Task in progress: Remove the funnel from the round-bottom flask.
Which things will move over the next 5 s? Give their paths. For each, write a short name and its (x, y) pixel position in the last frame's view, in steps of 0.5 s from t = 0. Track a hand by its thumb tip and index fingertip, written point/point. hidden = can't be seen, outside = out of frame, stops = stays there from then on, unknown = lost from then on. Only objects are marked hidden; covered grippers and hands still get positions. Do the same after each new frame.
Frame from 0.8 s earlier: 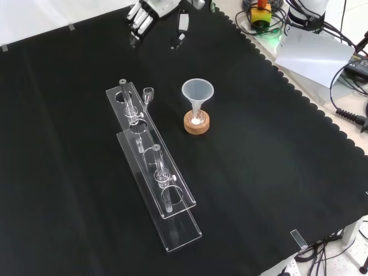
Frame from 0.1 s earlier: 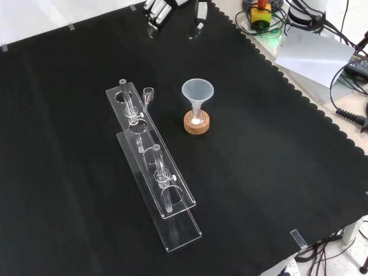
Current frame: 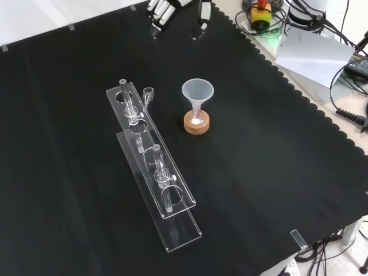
white five-fingered robot hand: (195, 39)/(156, 38) (215, 48)/(171, 48) (232, 57)/(185, 59) (235, 69)/(187, 73) (233, 77)/(186, 82) (228, 82)/(181, 88) (223, 89)/(176, 95) (220, 94)/(172, 101) (219, 95)/(172, 104) (218, 95)/(175, 105) (217, 95)/(180, 104)

